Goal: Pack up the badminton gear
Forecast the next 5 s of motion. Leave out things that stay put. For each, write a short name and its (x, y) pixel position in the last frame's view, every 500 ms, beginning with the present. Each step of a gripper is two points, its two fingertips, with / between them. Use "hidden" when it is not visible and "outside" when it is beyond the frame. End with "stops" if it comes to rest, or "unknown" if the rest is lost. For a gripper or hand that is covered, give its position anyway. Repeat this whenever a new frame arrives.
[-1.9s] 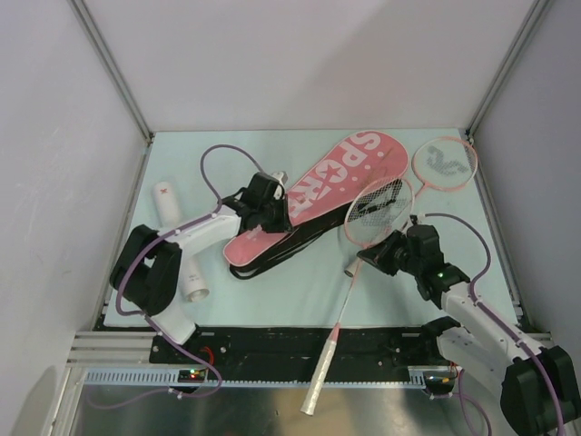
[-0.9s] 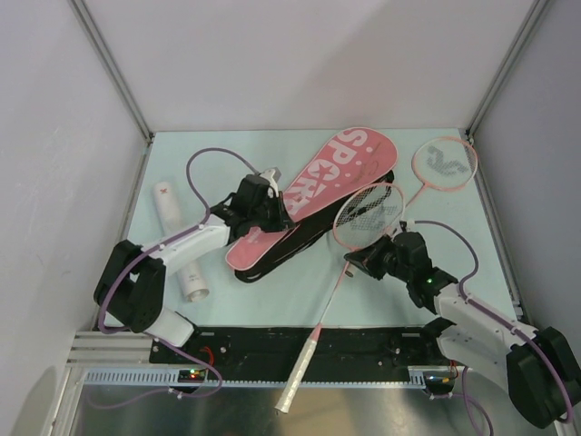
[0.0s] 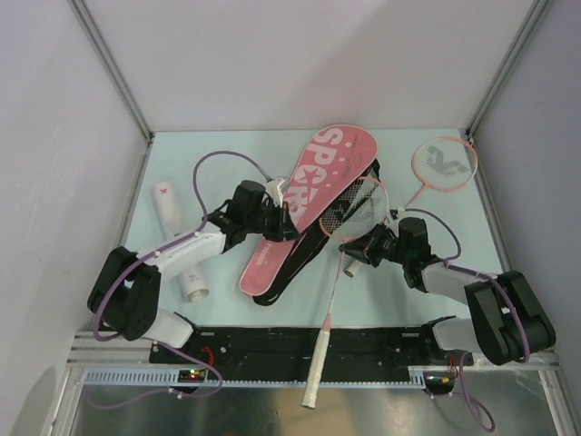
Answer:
pink racket bag: (315, 204) (311, 209) (305, 212) (300, 213) (298, 213) (297, 213) (300, 213) (300, 218) (308, 220) (311, 226) (310, 225)
pink badminton racket: (338, 277) (331, 271) (323, 265) (317, 262) (317, 262) (316, 262) (312, 268) (309, 254) (309, 229) (310, 222) hidden
robot's left gripper: (301, 236)/(301, 236) (303, 243)/(303, 243) (298, 246)/(301, 247) (289, 242)/(302, 248) (283, 244)/(300, 253) (287, 248)/(292, 251) (287, 242)/(287, 242) (283, 252)/(283, 252) (287, 255)/(287, 255) stops
robot's right gripper: (340, 247)/(340, 247) (334, 237)/(334, 237) (327, 228)/(327, 228) (316, 236)/(316, 236) (315, 235)/(315, 235) (315, 237)/(315, 237) (311, 240)/(311, 240) (313, 225)/(313, 225) (314, 205)/(314, 205) (318, 202)/(318, 202) (311, 197)/(313, 200)

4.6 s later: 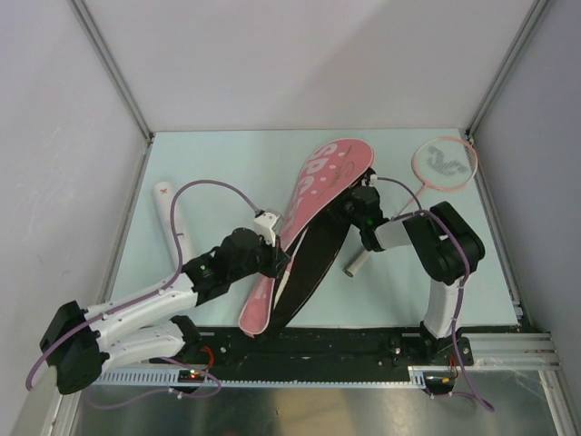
pink racket bag: (311, 227) (310, 225) (309, 221) (311, 221) (310, 221) (308, 220) (307, 219) (306, 218) (306, 218) (309, 216) (312, 212)
pink badminton racket: (415, 197) (415, 197) (415, 197) (415, 197) (415, 197) (409, 202) (396, 212) (383, 223) (378, 227) (383, 229) (377, 238)
robot's left gripper: (290, 258)/(290, 258) (288, 259)/(288, 259) (290, 255)/(290, 255) (290, 256)/(290, 256) (292, 256)/(292, 256) (286, 252)/(286, 252) (283, 249)/(283, 249) (283, 248)/(283, 248) (286, 248)/(286, 248) (291, 247)/(291, 247) (304, 233)/(304, 233)
robot's right gripper: (317, 202)/(317, 202) (310, 196)/(313, 201) (324, 208)/(334, 218) (370, 211)/(381, 224) (382, 229)/(393, 241) (375, 241)/(379, 244) (357, 272)/(364, 276) (374, 247)/(388, 255) (377, 227)/(387, 234) (380, 228)/(380, 228) (383, 236)/(383, 236)

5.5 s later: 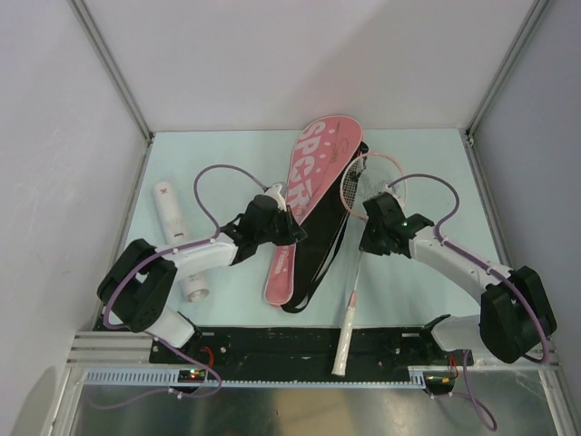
pink racket bag: (316, 207) (318, 209) (316, 212) (310, 213) (308, 216) (308, 221) (308, 225) (308, 227) (306, 228) stops
pink badminton racket: (361, 251) (348, 253) (340, 248) (329, 246) (324, 243) (319, 236) (309, 230) (306, 228) (304, 228) hidden hidden
robot's left gripper: (306, 234)/(306, 234) (311, 238)/(311, 238) (309, 246)/(309, 246) (308, 247)/(308, 247) (308, 252)/(308, 252) (305, 260)/(305, 260) (303, 262)/(303, 262) (300, 263)/(300, 263) (295, 265)/(297, 265) (295, 266)/(303, 267) (301, 273)/(308, 274)
robot's right gripper: (363, 248)/(363, 248) (350, 250)/(350, 250) (342, 242)/(342, 242) (329, 237)/(329, 237) (325, 244)/(325, 244) (318, 231)/(318, 231) (311, 221)/(311, 221) (308, 215)/(308, 215) (303, 215)/(306, 218) (324, 215)/(339, 223) (328, 214)/(344, 222)

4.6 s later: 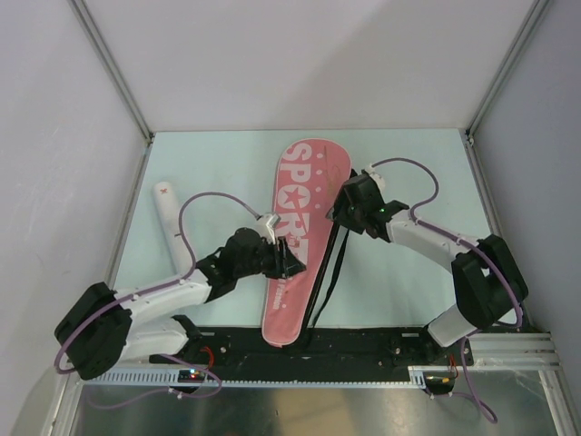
pink racket bag: (305, 231) (305, 231) (307, 230) (308, 230) (340, 193) (341, 194) (326, 218) (325, 223) (328, 223) stops
robot's left gripper: (297, 266)/(305, 267) (301, 276)/(308, 277) (302, 275)/(310, 276) (275, 227)/(300, 233) (225, 211)/(253, 210) (200, 211)/(224, 196) (195, 196)/(216, 177) (204, 203)/(223, 184) (210, 215)/(227, 197) (221, 219)/(233, 202) (232, 208)/(232, 208)
robot's right gripper: (329, 215)/(344, 223) (329, 217)/(344, 224) (324, 224)/(337, 230) (333, 221)/(333, 221) (352, 173)/(352, 173) (345, 184)/(345, 184) (321, 230)/(321, 230) (319, 240)/(319, 240) (321, 240)/(321, 240) (324, 239)/(324, 239) (326, 236)/(328, 231)

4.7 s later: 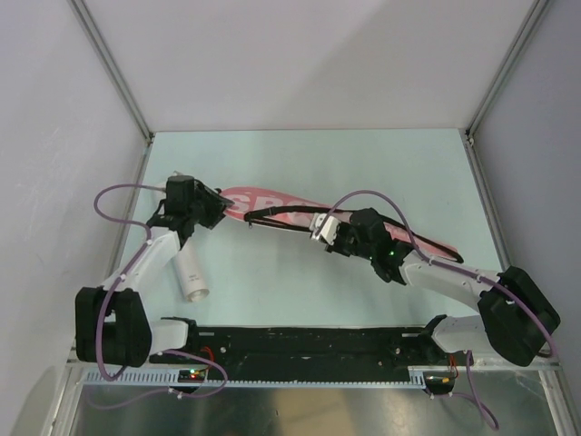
pink racket bag: (331, 223) (330, 224) (332, 228) (332, 229) (332, 229) (331, 229) (329, 228) (319, 215) (311, 209) (300, 205) (292, 199)
robot's left gripper: (225, 212)/(231, 203) (233, 212)/(233, 212) (236, 215)/(236, 215) (237, 218)/(237, 218) (237, 220)/(237, 220) (237, 219)/(237, 219) (233, 218)/(233, 218) (226, 205)/(226, 205) (211, 202)/(211, 202) (195, 193)/(195, 193) (189, 184)/(189, 184)
robot's right gripper: (327, 234)/(327, 234) (316, 244)/(324, 234) (284, 255)/(294, 252) (257, 246)/(267, 243) (248, 237)/(256, 235) (254, 235)/(254, 235) (272, 242)/(272, 242) (310, 241)/(310, 241) (375, 239)/(375, 239) (418, 241)/(418, 241) (415, 238)/(415, 238)

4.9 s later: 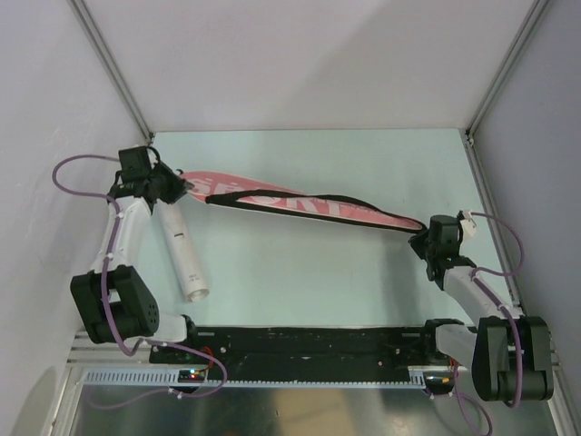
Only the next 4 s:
pink racket bag: (292, 201) (289, 187) (290, 188) (290, 193) (290, 193) (284, 196) (272, 204) (268, 210) (268, 210)
robot's left gripper: (189, 186)/(189, 186) (195, 160)/(196, 159) (188, 135)/(210, 124) (219, 146)/(247, 144) (222, 213)/(250, 212) (209, 216)/(238, 216) (206, 218)/(236, 217) (216, 219)/(244, 222) (215, 209)/(241, 219)
robot's right gripper: (416, 238)/(416, 238) (408, 237)/(408, 238) (372, 237)/(396, 250) (361, 229)/(391, 233) (374, 200)/(401, 206) (372, 212)/(395, 218) (336, 259)/(359, 261) (319, 263)/(340, 263) (363, 214)/(392, 214)

